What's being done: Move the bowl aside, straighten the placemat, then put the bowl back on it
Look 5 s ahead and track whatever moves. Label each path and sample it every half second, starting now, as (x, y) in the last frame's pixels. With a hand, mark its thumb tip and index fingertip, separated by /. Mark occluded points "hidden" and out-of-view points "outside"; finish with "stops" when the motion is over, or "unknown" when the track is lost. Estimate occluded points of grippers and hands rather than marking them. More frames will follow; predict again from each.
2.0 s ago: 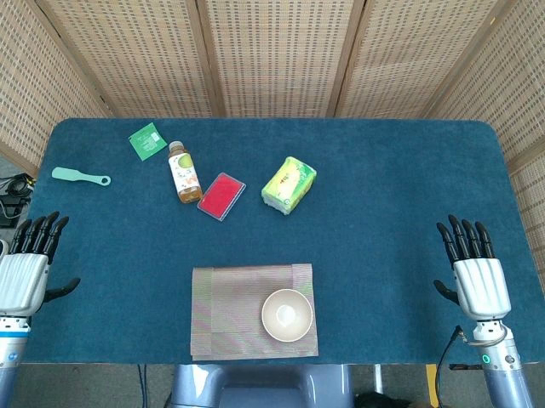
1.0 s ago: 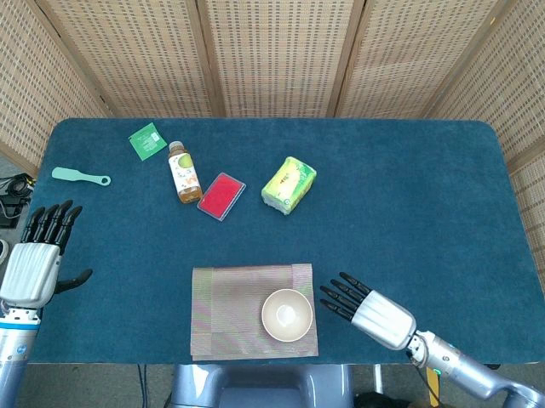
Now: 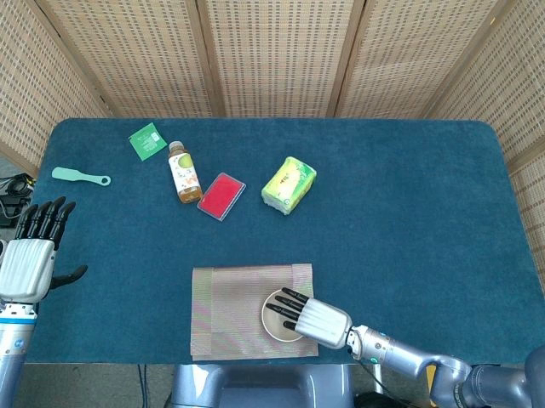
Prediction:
beige bowl: (287, 315) (284, 309) (325, 231) (381, 183) (397, 187) (401, 190) stops
left robot hand: (86, 267)/(75, 203) (85, 268)/(73, 204) (85, 267)/(73, 203) (84, 265)/(71, 201) (87, 265)/(75, 202) (95, 269)/(85, 206) (123, 290)/(128, 236) (165, 331)/(186, 306) (175, 348)/(198, 328) (183, 353)/(207, 335) (190, 354)/(214, 335)
right robot hand: (305, 335)/(284, 324) (301, 328)/(285, 316) (336, 254)/(328, 241) (383, 207)/(381, 196) (395, 211)/(393, 193) (403, 228)/(394, 177) (422, 258)/(416, 202) (429, 286)/(433, 229) (426, 288)/(427, 232) stops

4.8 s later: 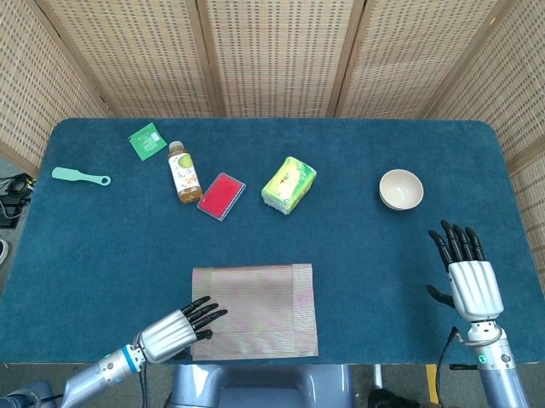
brown woven placemat: (254, 312) (255, 311) (256, 310) (258, 308) (259, 307) (260, 305) (261, 304) (263, 303) (263, 302) (260, 300) (255, 265)
left robot hand: (187, 354)/(211, 335) (193, 354)/(218, 335) (199, 353)/(223, 335) (205, 351)/(225, 336) (207, 350)/(224, 337) (211, 345)/(223, 336) (212, 342)/(221, 334) (214, 338)/(221, 332) (218, 326)/(223, 322) (211, 275)/(216, 270) (178, 205)/(181, 196)

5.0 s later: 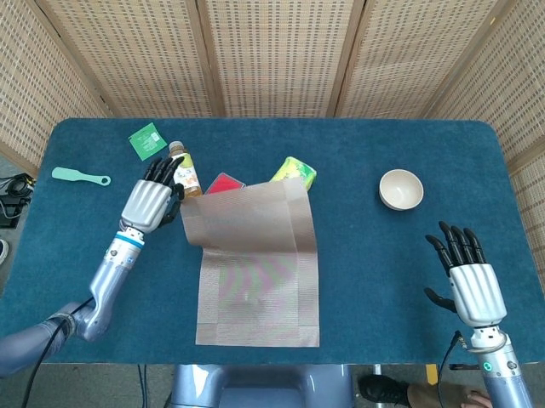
brown woven placemat: (255, 265) (250, 248) (250, 252) (250, 252) (250, 252) (250, 252) (250, 252) (250, 251) (248, 247) stops
left robot hand: (178, 205)/(181, 196) (169, 202)/(169, 167) (137, 223)/(129, 161) (85, 257)/(70, 193) (86, 259)/(73, 195) (87, 261)/(75, 196) (89, 261)/(77, 197) (89, 262)/(78, 197) (90, 262)/(79, 197) (91, 263)/(81, 198) (93, 263)/(83, 199)
right robot hand: (425, 289)/(427, 235) (425, 288)/(426, 235) (396, 299)/(376, 252) (351, 312)/(323, 278) (329, 313)/(301, 288) (318, 312)/(290, 291) (315, 314)/(287, 292) (310, 313)/(283, 292) (307, 305)/(282, 285) (309, 301)/(290, 285) (310, 298)/(298, 286)

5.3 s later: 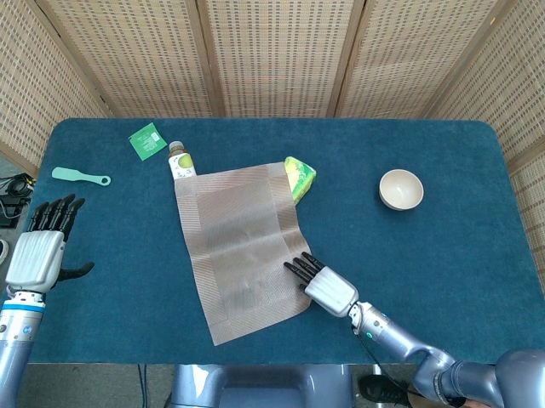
brown woven placemat: (247, 248) (246, 251) (273, 276) (292, 278) (299, 270) stops
left robot hand: (94, 263)/(84, 200) (94, 264)/(86, 201) (97, 268)/(89, 203) (99, 268)/(92, 205) (99, 268)/(93, 204) (103, 269)/(100, 205) (131, 262)/(143, 207) (179, 259)/(210, 223) (209, 271)/(244, 249) (216, 276)/(249, 257) (214, 275)/(246, 258)
right robot hand: (311, 298)/(301, 286) (308, 305)/(297, 295) (348, 327)/(338, 319) (375, 296)/(363, 291) (373, 253)/(359, 246) (368, 232)/(336, 207) (399, 244)/(376, 199) (422, 269)/(425, 211) (424, 272)/(430, 216) stops

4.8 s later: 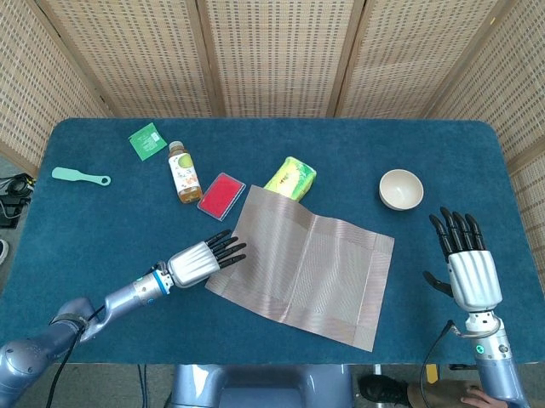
brown woven placemat: (301, 268) (303, 268) (305, 269) (307, 269) (308, 270) (311, 271) (312, 271) (313, 271) (302, 273) (275, 278) (258, 287)
left robot hand: (213, 275)/(245, 257) (217, 277)/(247, 259) (220, 279)/(248, 264) (224, 280)/(247, 268) (228, 283)/(246, 274) (233, 286)/(244, 280) (235, 287)/(244, 282) (233, 286)/(241, 281) (215, 283)/(223, 278) (180, 286)/(189, 280) (169, 312)/(177, 307)

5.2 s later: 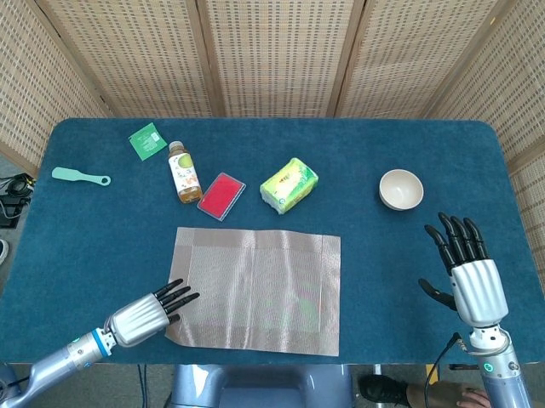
beige bowl: (401, 190) (401, 190) (401, 190) (401, 190) (401, 190) (401, 190) (400, 187) (389, 181) (337, 209) (263, 269) (240, 292)
left robot hand: (169, 326)/(177, 320) (173, 336)/(182, 330) (149, 319)/(184, 279) (117, 272)/(119, 210) (96, 262)/(89, 197) (97, 258)/(90, 194) (98, 257)/(91, 193) (99, 257)/(92, 193) (98, 257)/(91, 193) (96, 255)/(87, 191) (95, 254)/(86, 190)
right robot hand: (420, 280)/(426, 226) (422, 279)/(428, 224) (422, 275)/(427, 220) (416, 257)/(417, 203) (406, 235)/(405, 189) (400, 226)/(400, 194) (398, 215)/(399, 199) (390, 209)/(389, 198) (347, 232)/(340, 220) (283, 284)/(268, 271) (257, 304)/(245, 293)

